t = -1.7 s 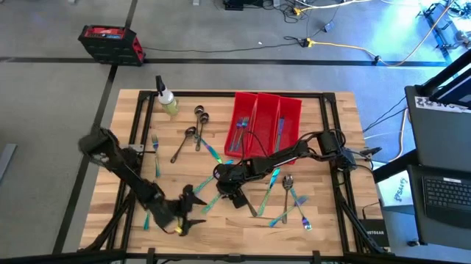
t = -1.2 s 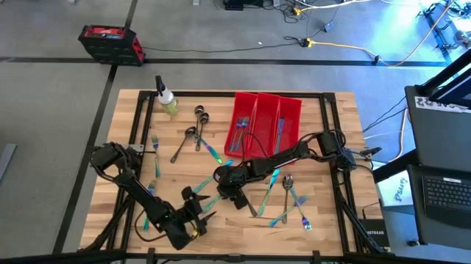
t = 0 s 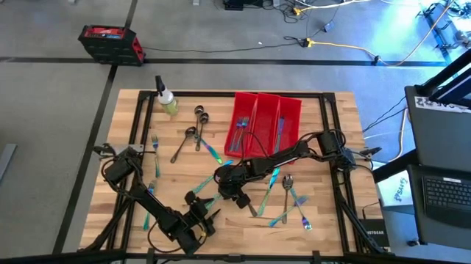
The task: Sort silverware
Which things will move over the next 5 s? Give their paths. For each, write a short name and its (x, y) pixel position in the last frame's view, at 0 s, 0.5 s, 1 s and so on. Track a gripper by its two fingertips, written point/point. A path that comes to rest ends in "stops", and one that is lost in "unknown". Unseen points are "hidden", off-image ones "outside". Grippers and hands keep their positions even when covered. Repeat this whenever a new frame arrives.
dark metal spoon: (244, 194) (244, 196) (245, 197) (245, 198) (245, 198) (246, 200) (248, 203) stops
robot's left gripper: (214, 199)/(220, 209) (211, 196)/(217, 206) (208, 191)/(214, 200) (208, 192)/(214, 201) (211, 197)/(213, 201) (211, 196)/(213, 200) (212, 197)/(212, 197) (212, 196)/(212, 196) (212, 196)/(212, 196) (211, 192)/(214, 198) (209, 190)/(212, 197)
robot's right gripper: (224, 200)/(219, 193) (224, 200)/(220, 193) (224, 200)/(220, 193) (224, 199)/(219, 192) (222, 197)/(218, 191) (215, 187)/(211, 180) (212, 182)/(209, 174) (215, 180)/(212, 172) (224, 184)/(221, 176) stops

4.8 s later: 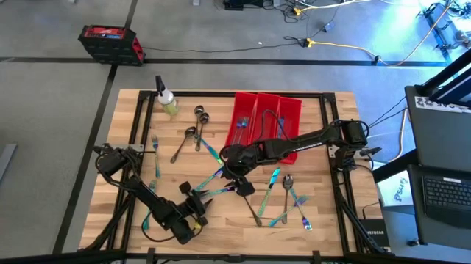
robot's left gripper: (210, 191)/(213, 198) (210, 189)/(213, 196) (215, 190)/(218, 196) (212, 187)/(214, 193) (214, 190)/(214, 197) (216, 191)/(217, 197) (214, 189)/(216, 195) (214, 190)/(215, 193) (216, 190)/(217, 191) (217, 187)/(217, 188) (217, 185)/(217, 186)
robot's right gripper: (224, 186)/(221, 179) (224, 186)/(221, 179) (224, 187)/(221, 179) (225, 186)/(221, 179) (226, 187)/(222, 179) (227, 186)/(224, 179) (228, 186)/(224, 179) (227, 186)/(224, 179) (228, 188)/(224, 180) (226, 186)/(223, 179) (221, 172)/(221, 166)

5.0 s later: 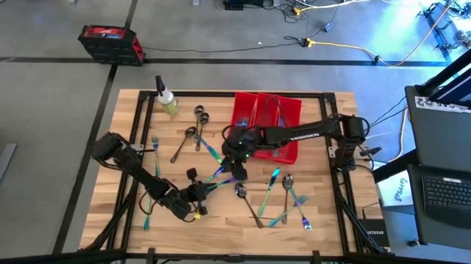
iridescent table knife: (224, 183) (225, 180) (227, 177) (228, 176) (228, 176) (228, 175) (227, 174) (226, 173) (224, 172) (225, 172) (224, 169)
robot's left gripper: (217, 185)/(217, 186) (217, 179)/(217, 180) (218, 178)/(219, 179) (219, 177)/(219, 178) (219, 177)/(219, 178) (219, 177)/(219, 177) (218, 175)/(219, 176) (217, 171)/(219, 175) (217, 171)/(218, 176) (217, 171)/(218, 176) (210, 177)/(212, 182)
robot's right gripper: (221, 172)/(221, 166) (218, 183)/(217, 176) (216, 181)/(215, 173) (223, 182)/(222, 175) (222, 180)/(221, 175) (222, 179)/(222, 178) (221, 179)/(221, 179) (221, 180)/(221, 180) (219, 177)/(219, 177) (220, 176)/(220, 176) (221, 173)/(221, 173)

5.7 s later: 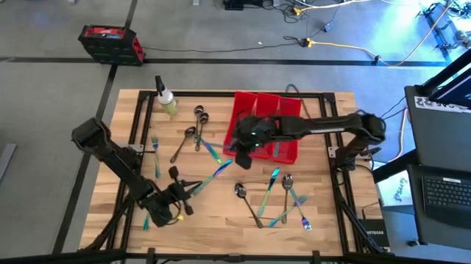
iridescent table knife: (233, 148) (260, 128) (282, 126) (277, 131) (279, 141) stops
robot's left gripper: (203, 182)/(203, 182) (211, 176)/(211, 176) (214, 172)/(214, 172) (218, 165)/(218, 166) (245, 143)/(245, 154) (262, 136)/(262, 148) (262, 138)/(262, 151) (264, 138)/(265, 150) (265, 137)/(265, 148) (265, 141)/(265, 146) (265, 139)/(265, 144)
robot's right gripper: (230, 149)/(230, 149) (259, 129)/(259, 129) (279, 126)/(279, 126) (275, 132)/(275, 132) (280, 145)/(280, 145) (282, 148)/(282, 148) (281, 146)/(281, 146) stops

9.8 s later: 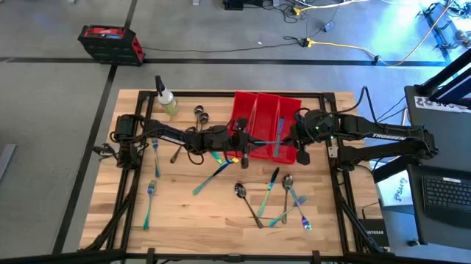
iridescent table knife: (279, 143) (279, 143) (277, 141) (276, 130) (280, 125) (284, 120) (284, 121) (280, 129) (280, 132) (284, 134) (284, 135)
robot's left gripper: (266, 142)/(266, 142) (266, 143)/(266, 143) (266, 142)/(266, 142) (270, 132)/(270, 132) (277, 124)/(277, 124) (283, 127)/(283, 127) (277, 127)/(277, 127) (276, 131)/(276, 131) (279, 129)/(281, 129) (289, 131)/(293, 134) (281, 149)/(283, 154)
robot's right gripper: (280, 145)/(280, 144) (281, 147)/(281, 145) (277, 149)/(276, 136) (286, 116)/(290, 102) (310, 105)/(316, 92) (312, 105)/(318, 92) (311, 106)/(317, 94) (311, 106)/(317, 94) (311, 108)/(317, 95) (309, 118)/(313, 105) (289, 147)/(289, 135)

